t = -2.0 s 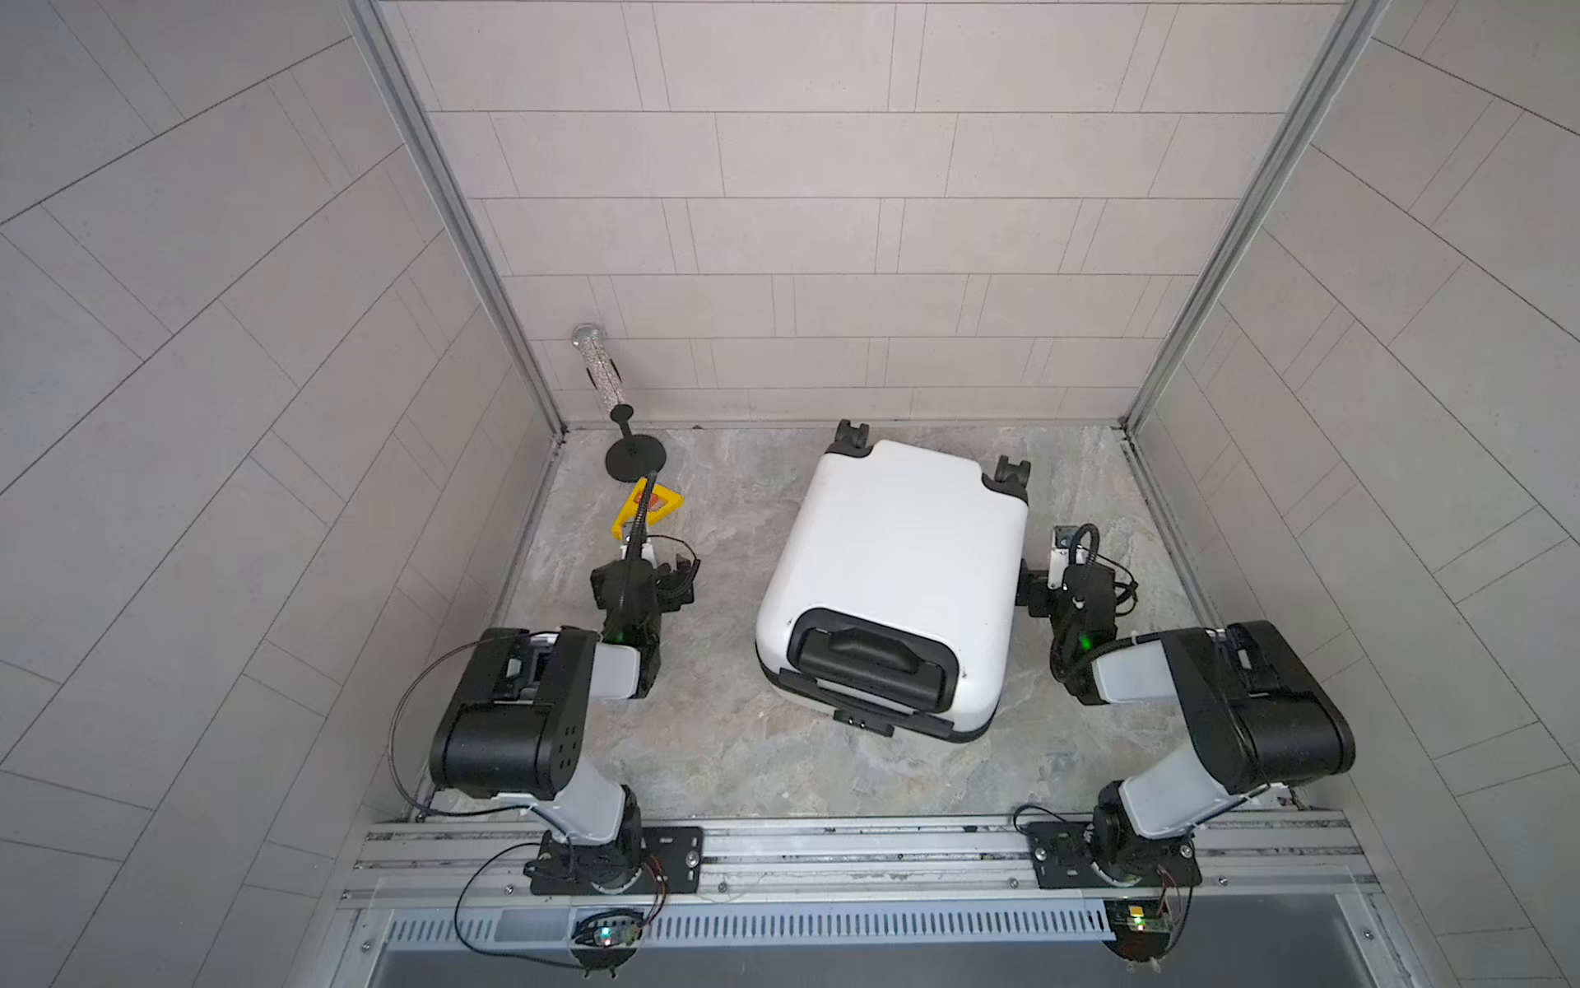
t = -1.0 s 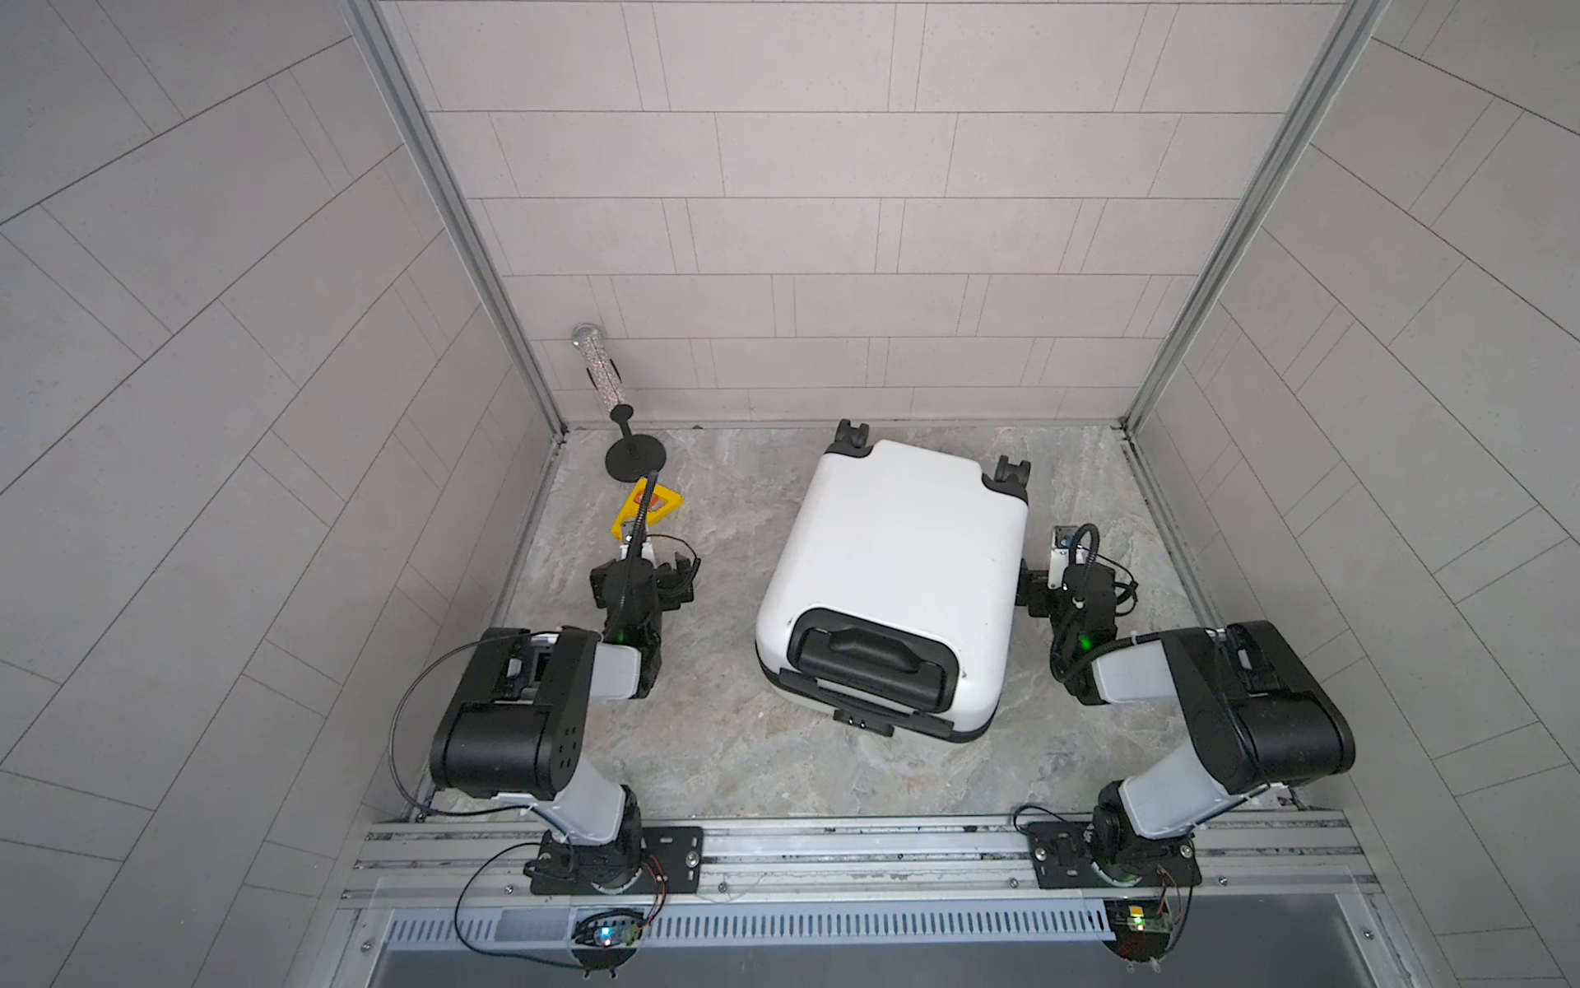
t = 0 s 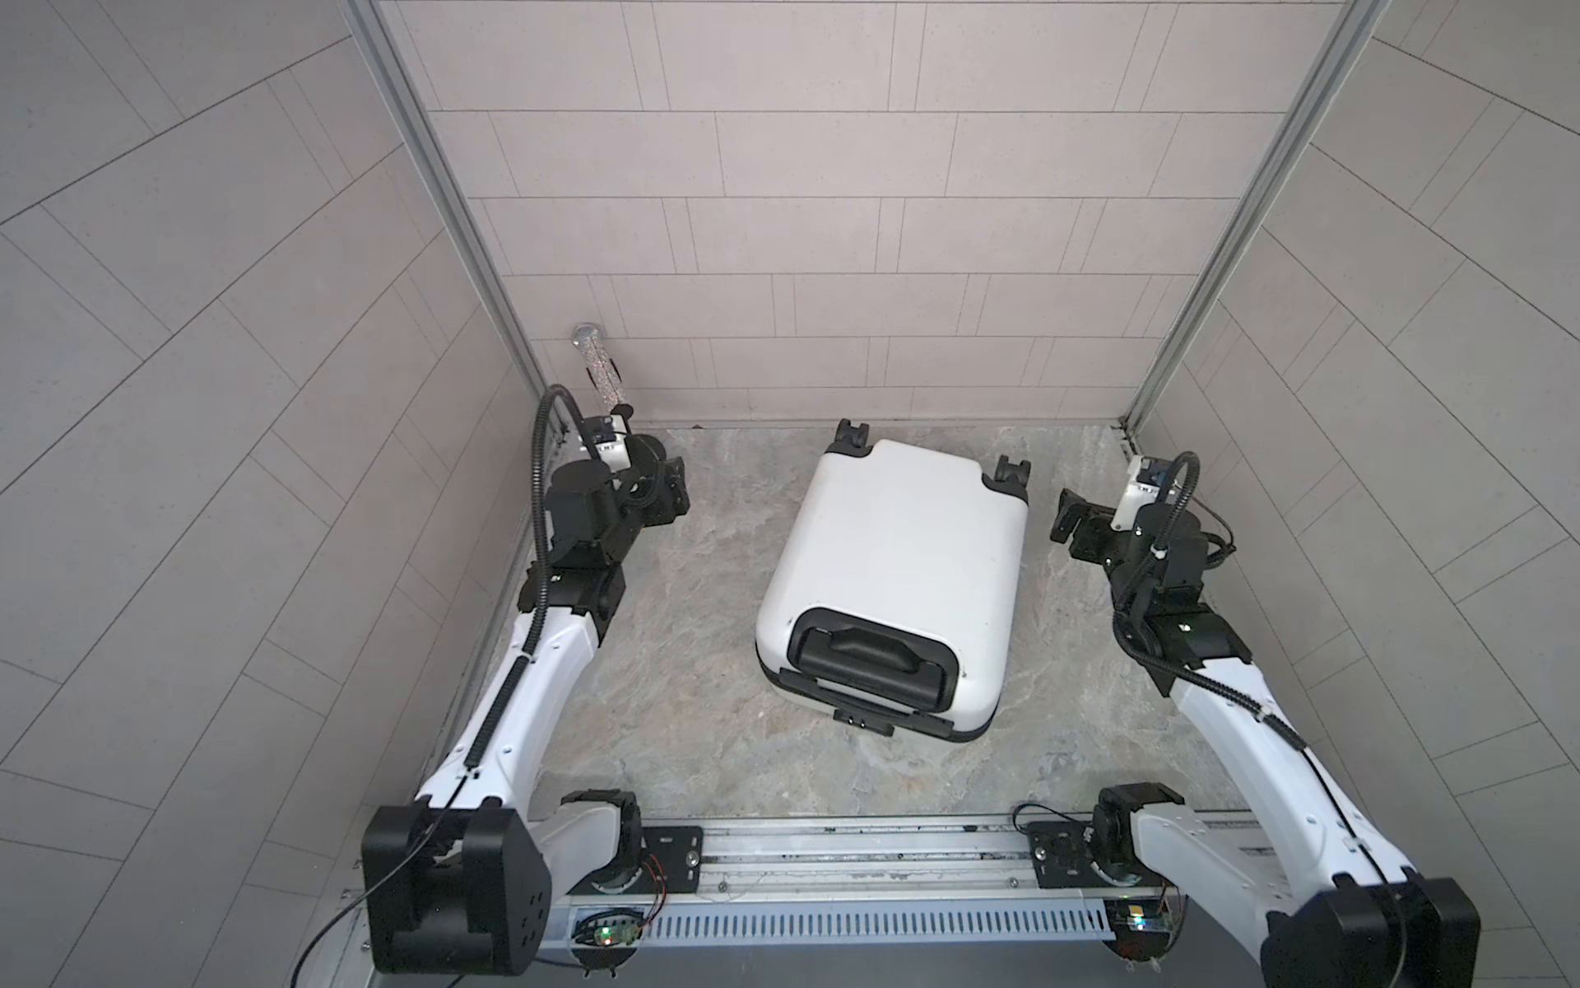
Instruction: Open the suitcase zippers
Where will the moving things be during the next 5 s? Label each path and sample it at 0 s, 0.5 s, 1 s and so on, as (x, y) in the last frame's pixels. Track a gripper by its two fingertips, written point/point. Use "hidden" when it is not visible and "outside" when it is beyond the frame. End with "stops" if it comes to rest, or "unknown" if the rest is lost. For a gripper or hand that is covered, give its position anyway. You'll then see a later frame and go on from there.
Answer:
white hard-shell suitcase: (891, 585) (891, 585) (891, 585) (886, 547) (884, 540) (884, 538) (884, 538) (886, 538) (913, 529) (941, 531) (943, 531)
left gripper: (647, 454)/(681, 462) (773, 543)/(775, 548) (800, 580)/(800, 588) (811, 589)/(810, 597) (765, 563)/(775, 577) (736, 561)/(750, 578) (738, 561)/(753, 578) (736, 563)/(750, 578) (747, 578)/(760, 585) (807, 611)/(823, 630) (835, 632)/(847, 649)
right gripper: (1062, 494)/(1069, 496) (997, 576)/(997, 583) (960, 576)/(960, 583) (938, 504)/(940, 512) (971, 545)/(976, 555) (953, 617)/(958, 640) (913, 598)/(918, 625) (908, 595)/(916, 620) (951, 579)/(959, 604) (973, 568)/(980, 595) (973, 568)/(980, 595)

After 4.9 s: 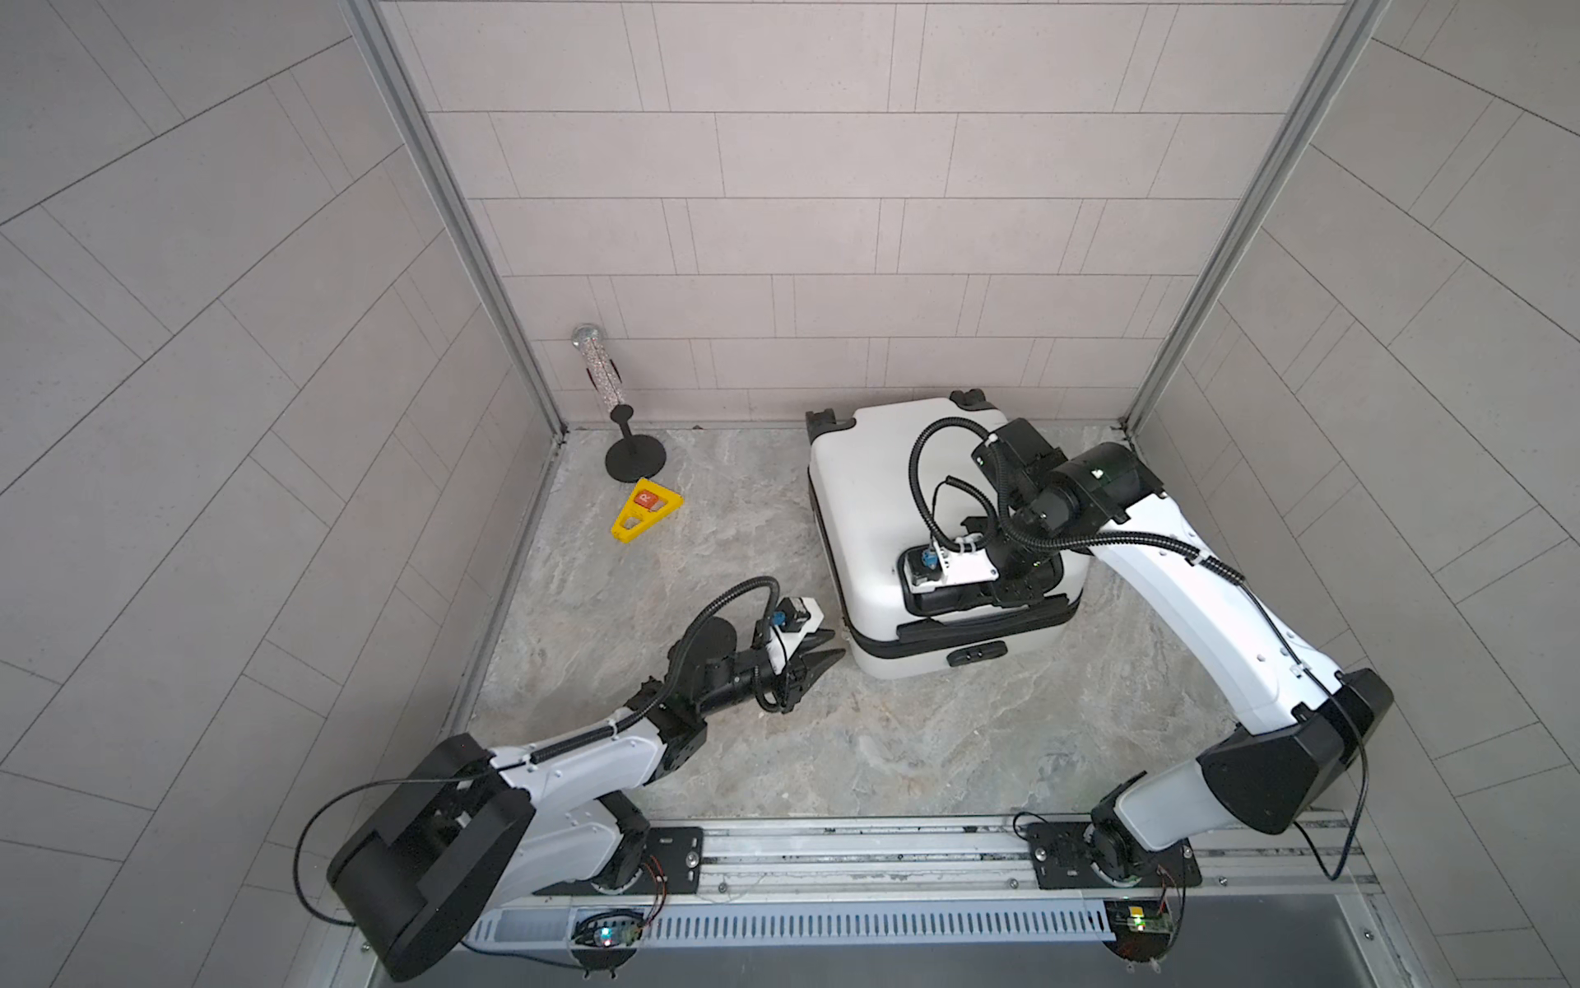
white hard-shell suitcase: (943, 531) (943, 531) (943, 531) (943, 531) (943, 542) (924, 539) (906, 536) (912, 521) (901, 529) (886, 531) (884, 531)
left gripper: (834, 632)/(847, 650) (840, 629)/(851, 644) (844, 629)/(853, 641) (846, 630)/(853, 638) (829, 634)/(834, 640) (823, 628)/(828, 633) (861, 636)/(868, 643) (879, 642)/(895, 668) (836, 629)/(854, 661) (877, 610)/(870, 657) (918, 607)/(908, 639)
right gripper: (973, 568)/(980, 595) (973, 568)/(980, 595) (973, 568)/(980, 595) (973, 568)/(980, 595) (953, 584)/(953, 611) (920, 577)/(914, 604) (888, 571)/(878, 596) (892, 564)/(883, 589) (904, 587)/(903, 611) (925, 592)/(934, 617) (989, 608)/(993, 615)

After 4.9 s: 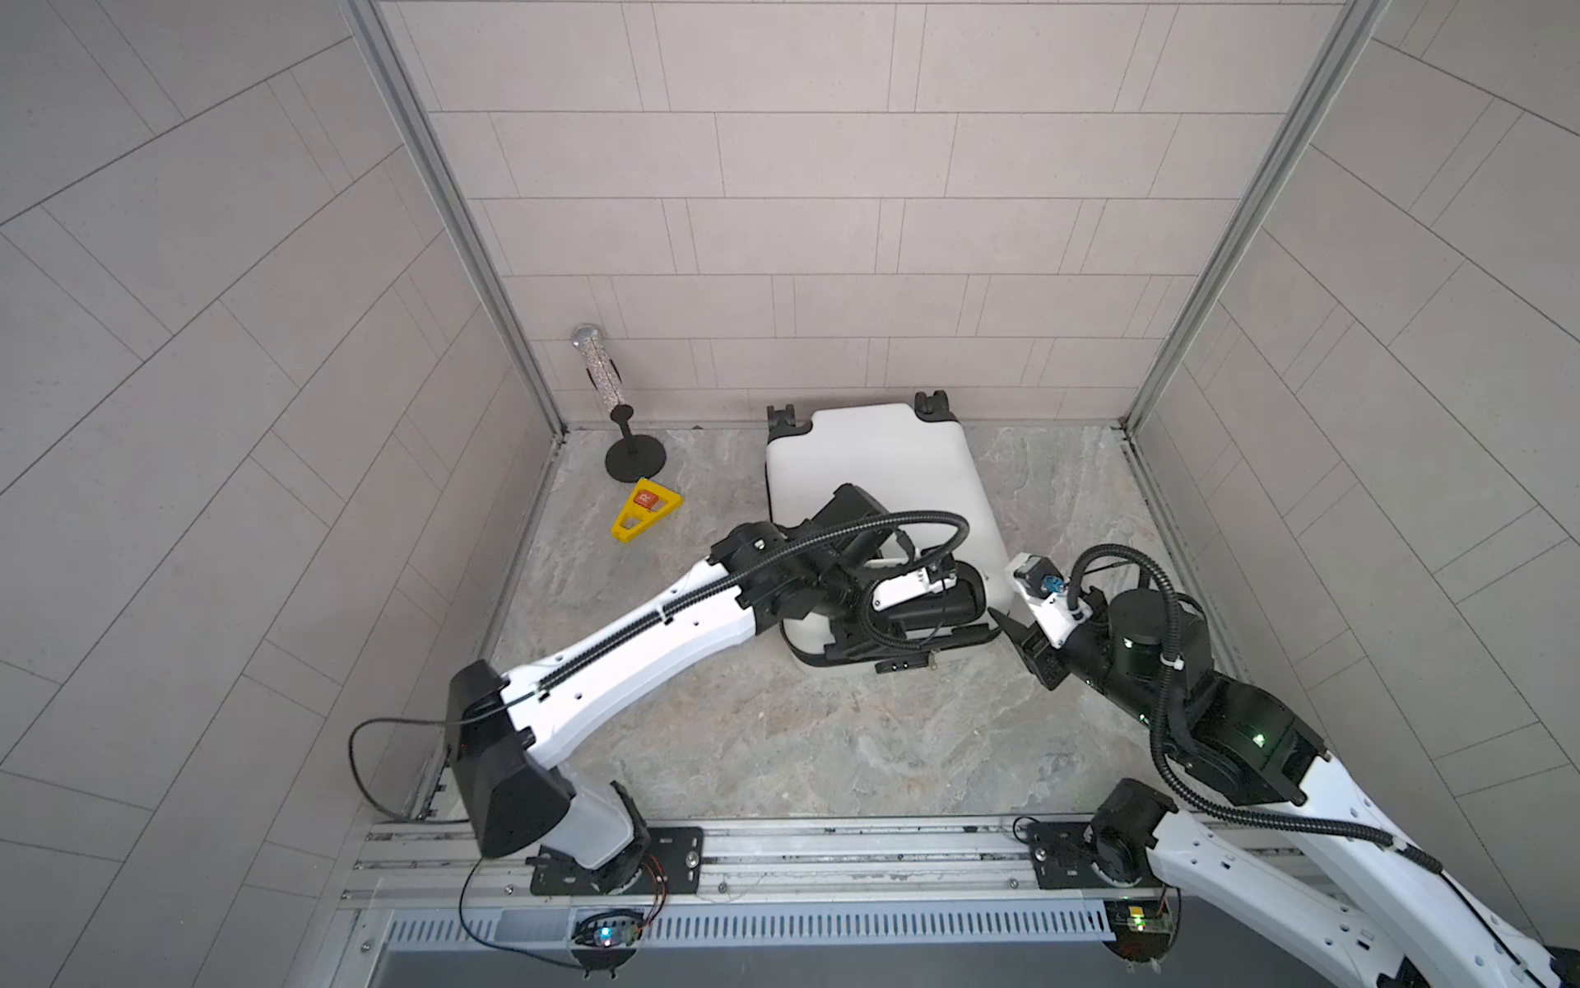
white hard-shell suitcase: (884, 531) (884, 531) (884, 531) (875, 524) (864, 524) (857, 526) (857, 524) (852, 525) (844, 539) (849, 567) (853, 582)
left gripper: (918, 608)/(908, 640) (914, 606)/(908, 632) (913, 605)/(910, 630) (913, 578)/(916, 603) (911, 564)/(918, 589) (908, 560)/(918, 585) (908, 557)/(918, 582) (897, 559)/(905, 584) (877, 581)/(882, 605) (862, 624)/(864, 651) (832, 562)/(826, 599)
right gripper: (987, 608)/(992, 615) (997, 610)/(1000, 617) (1002, 619)/(1004, 627) (993, 624)/(978, 641) (963, 621)/(950, 634) (940, 615)/(935, 620) (951, 605)/(946, 610) (977, 592)/(972, 597) (986, 586)/(981, 593) (983, 593)/(978, 598) (983, 608)/(978, 615)

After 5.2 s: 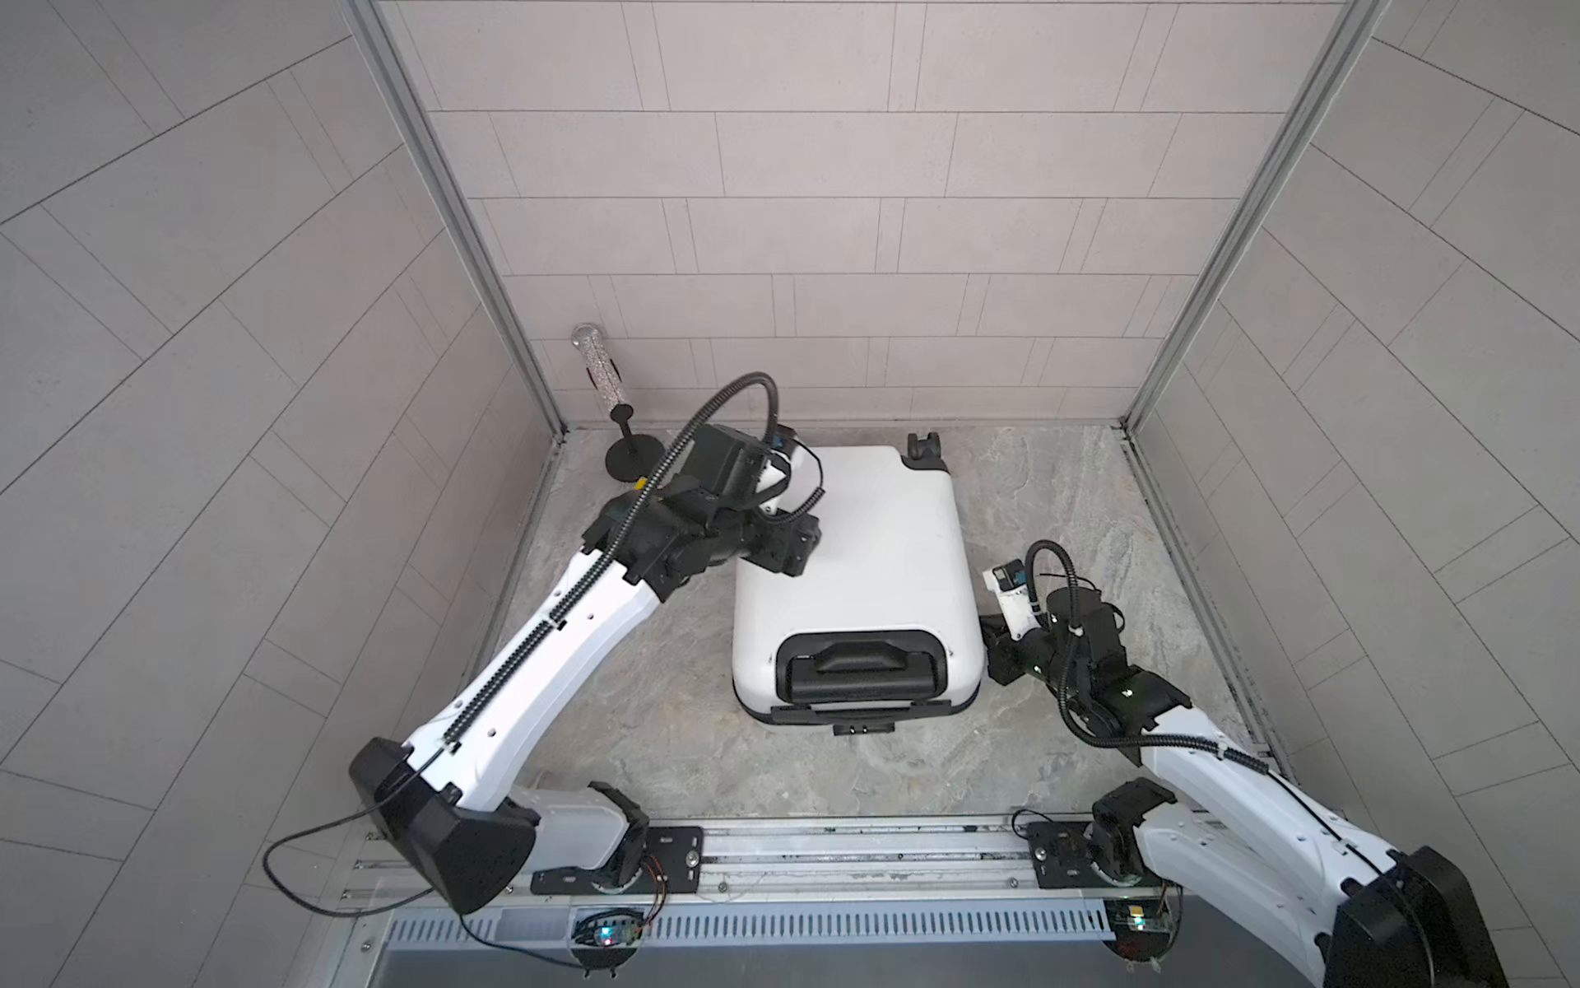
white hard-shell suitcase: (854, 585) (850, 584) (845, 575) (856, 560) (851, 558) (849, 558) (846, 558) (845, 556) (835, 557) stops
left gripper: (817, 521)/(807, 563) (781, 493)/(779, 536) (805, 460)/(802, 502) (828, 452)/(823, 495) (749, 530)/(752, 577) (751, 558)/(762, 585) (740, 552)/(752, 582) (736, 541)/(747, 572) (747, 510)/(750, 548) (852, 496)/(842, 540) (1000, 540)/(985, 568)
right gripper: (983, 615)/(978, 622) (977, 622)/(972, 630) (954, 635)/(949, 642) (917, 645)/(912, 650) (908, 647)/(903, 652) (908, 644)/(903, 649) (944, 621)/(939, 626) (972, 593)/(967, 598) (959, 608)/(954, 613) (957, 621)/(952, 626) (960, 622)/(955, 627)

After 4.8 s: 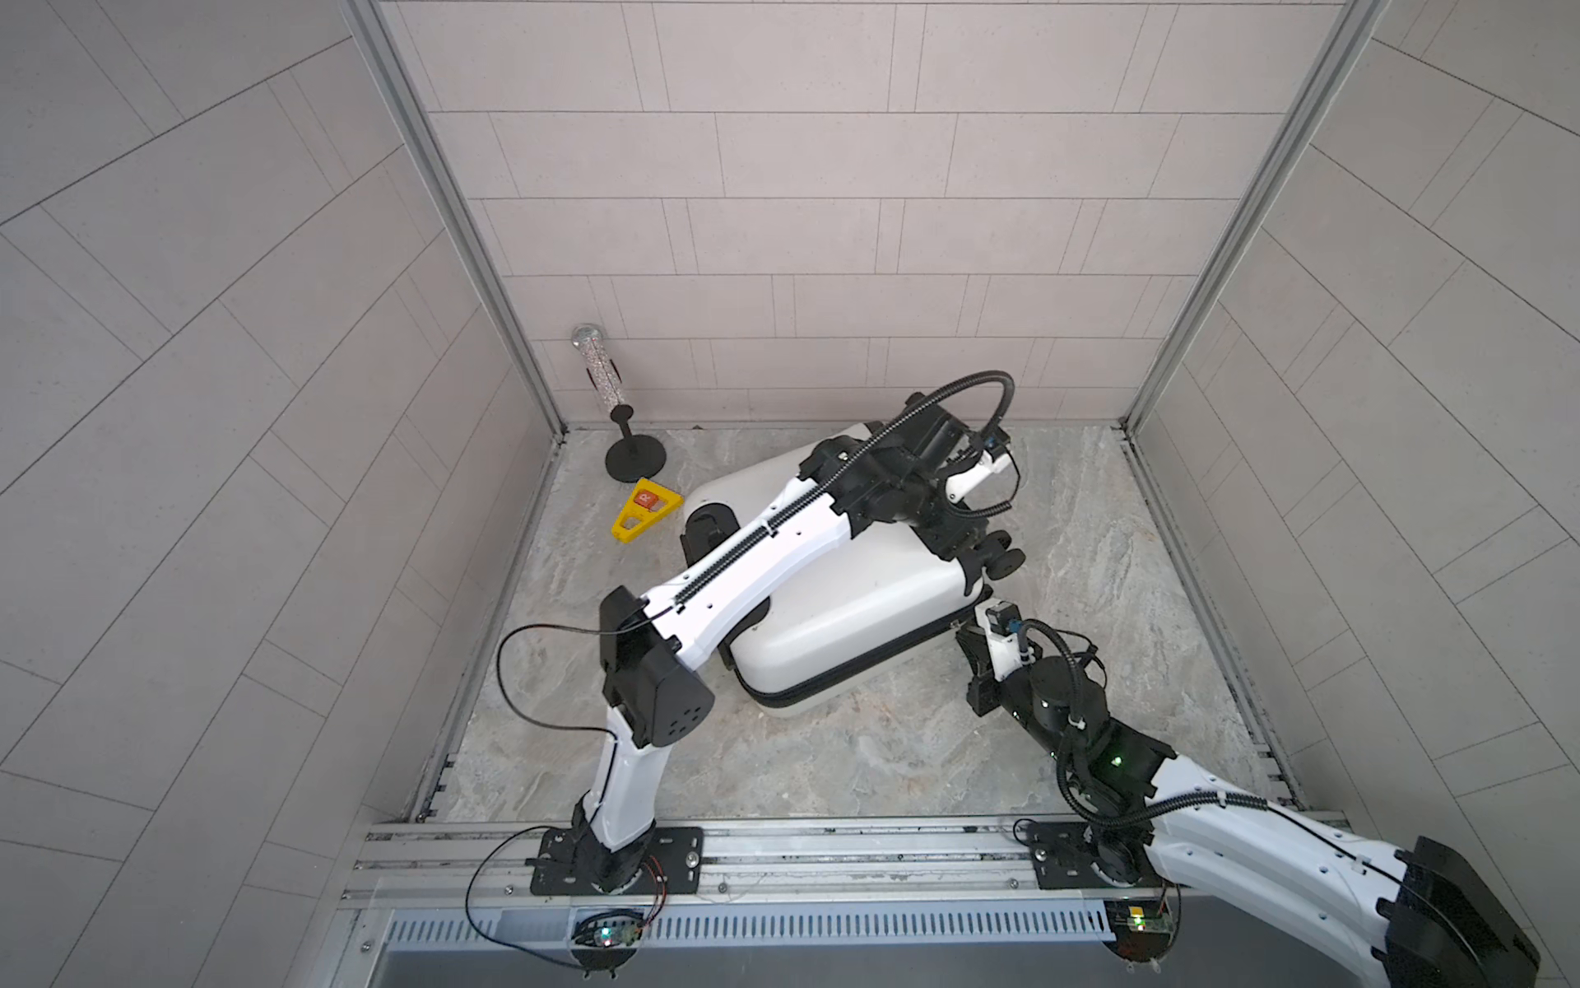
white hard-shell suitcase: (832, 561) (832, 561) (832, 561) (830, 561) (818, 565) (802, 566) (802, 566) (792, 573) (773, 588) (759, 599) (758, 602)
left gripper: (978, 526)/(973, 558) (1007, 545)/(989, 572) (1010, 548)/(992, 575) (1003, 553)/(986, 580) (984, 576)/(967, 604) (961, 595)/(946, 620) (964, 593)/(947, 620) (952, 612)/(935, 638) (933, 650)/(917, 675) (916, 683)/(901, 708) (913, 687)/(899, 711)
right gripper: (960, 622)/(955, 627) (961, 623)/(956, 628) (963, 625)/(958, 630) (968, 623)/(960, 628) (968, 613)/(960, 620) (963, 610)/(956, 618) (965, 612)/(957, 619) (959, 614)/(952, 621) (947, 585)/(939, 593) (920, 541)/(915, 549) (974, 527)/(952, 537)

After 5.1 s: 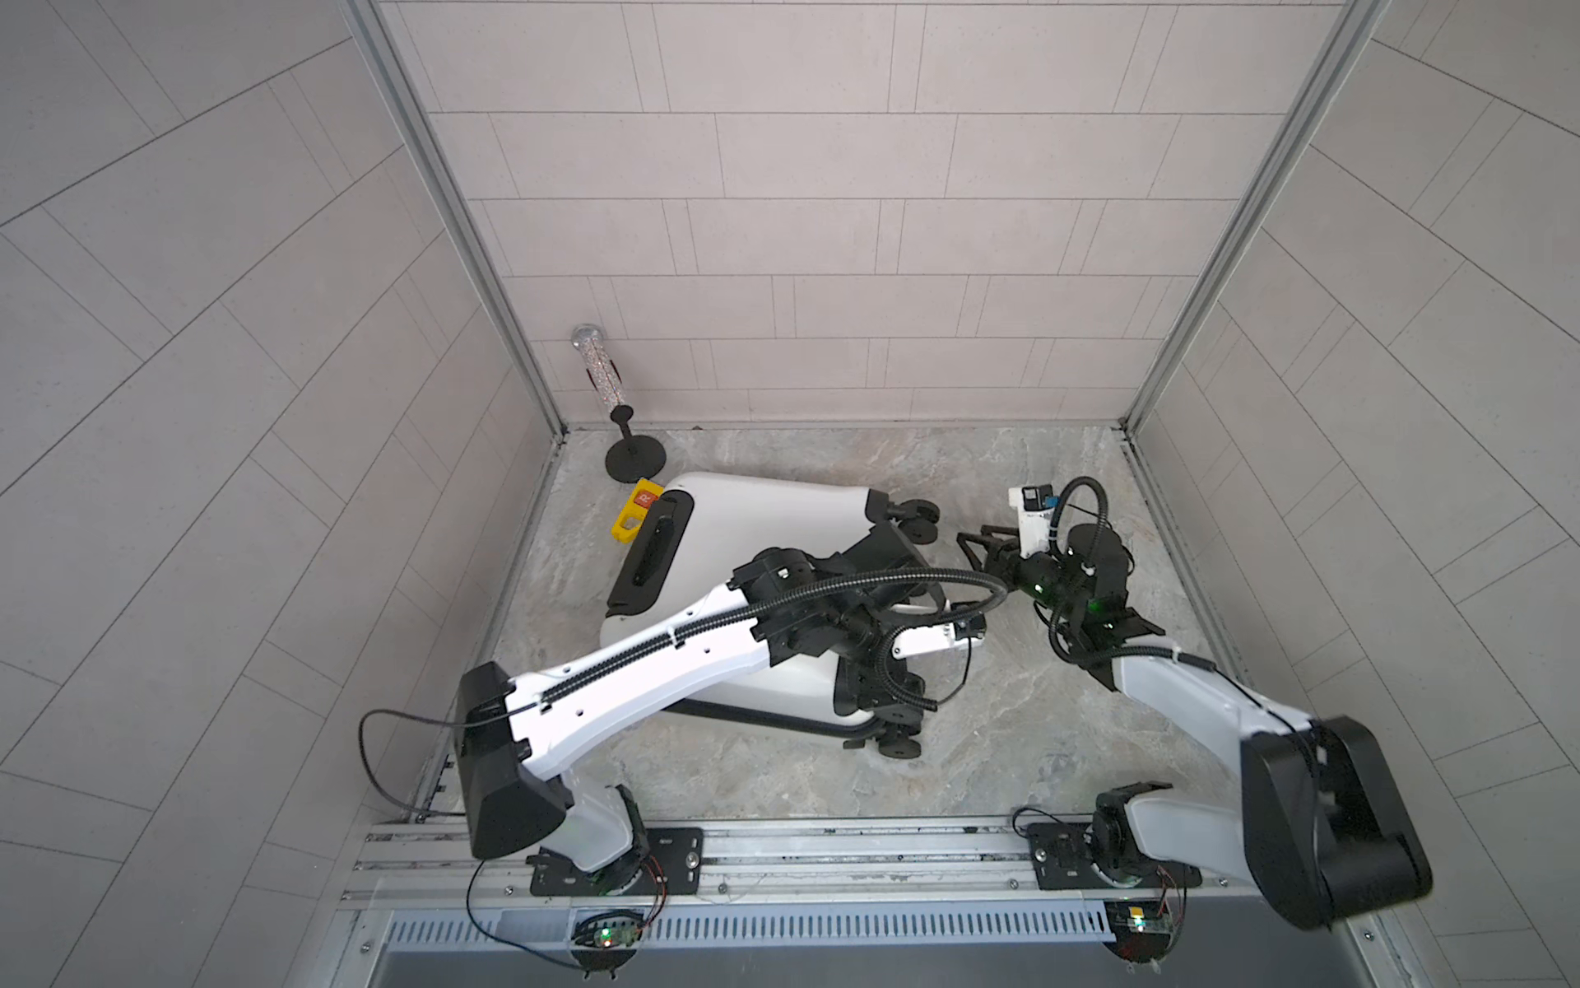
white hard-shell suitcase: (758, 603) (758, 603) (758, 601) (769, 586) (822, 544) (853, 521) (865, 543) (870, 578) (879, 600) stops
left gripper: (913, 687)/(899, 711) (834, 551)/(800, 600) (827, 552)/(795, 612) (807, 551)/(777, 608) (780, 568)/(761, 612) (910, 605)/(891, 645) (930, 623)/(910, 660) (975, 625)/(959, 662) (1012, 609)/(1001, 644) (810, 529)/(820, 542) (632, 563)/(709, 561)
right gripper: (983, 526)/(958, 536) (938, 630)/(923, 679) (894, 675)/(887, 704) (887, 608)/(884, 635) (956, 471)/(950, 500) (1045, 423)/(1035, 445) (1080, 442)/(1068, 464) (1065, 443)/(1055, 463) (1031, 431)/(1025, 452) (1058, 464)/(1052, 491) (1053, 537)/(1046, 566)

